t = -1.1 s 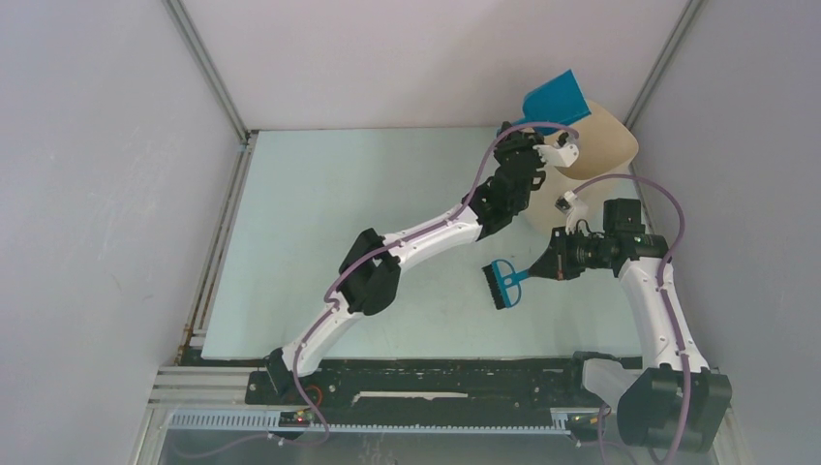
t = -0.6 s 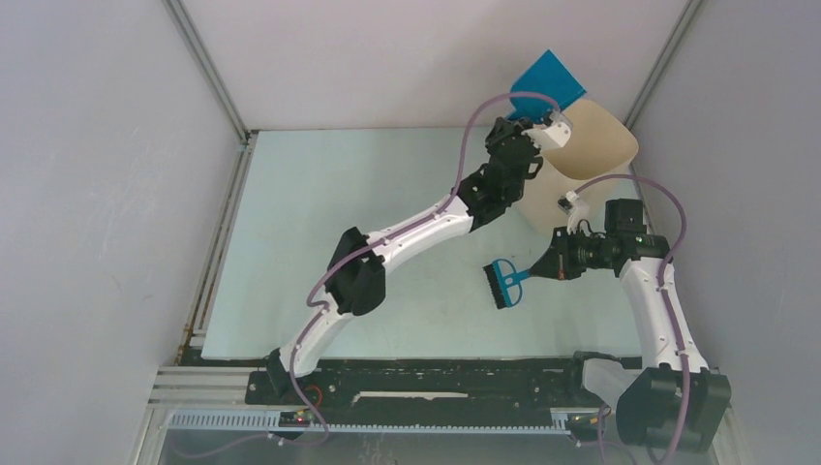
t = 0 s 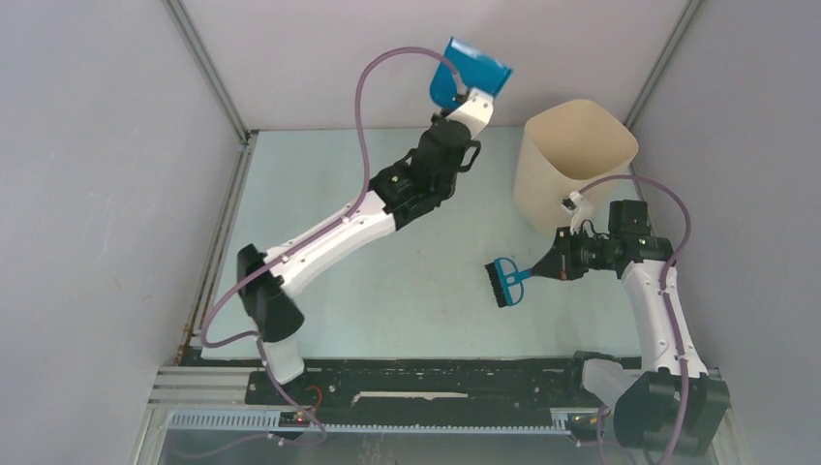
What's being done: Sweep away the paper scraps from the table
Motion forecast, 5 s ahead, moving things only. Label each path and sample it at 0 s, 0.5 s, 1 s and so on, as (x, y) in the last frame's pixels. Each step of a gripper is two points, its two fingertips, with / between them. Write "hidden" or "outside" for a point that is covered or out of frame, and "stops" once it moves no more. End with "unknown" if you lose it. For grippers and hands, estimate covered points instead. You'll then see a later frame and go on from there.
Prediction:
blue dustpan: (468, 77) (424, 194) (377, 260) (377, 284) stops
blue hand brush: (509, 281) (509, 281) (510, 281) (511, 281) (491, 296) (462, 316) (430, 328) (421, 325) stops
robot's left gripper: (439, 130)/(444, 132) (402, 239)/(407, 241) (358, 303)/(363, 304) (359, 321)/(364, 323) (358, 304)/(375, 310) (309, 268)/(349, 273) (311, 266)/(351, 273) (310, 266)/(350, 272) (314, 268)/(354, 275) stops
robot's right gripper: (534, 270)/(534, 270) (534, 270)/(534, 270) (533, 270)/(533, 270) (535, 270)/(535, 270) (534, 270)/(534, 270) (480, 295)/(480, 295) (436, 300)/(436, 300) (429, 297)/(432, 293) (447, 265)/(464, 247) (516, 250)/(546, 234) (546, 235)/(582, 229)

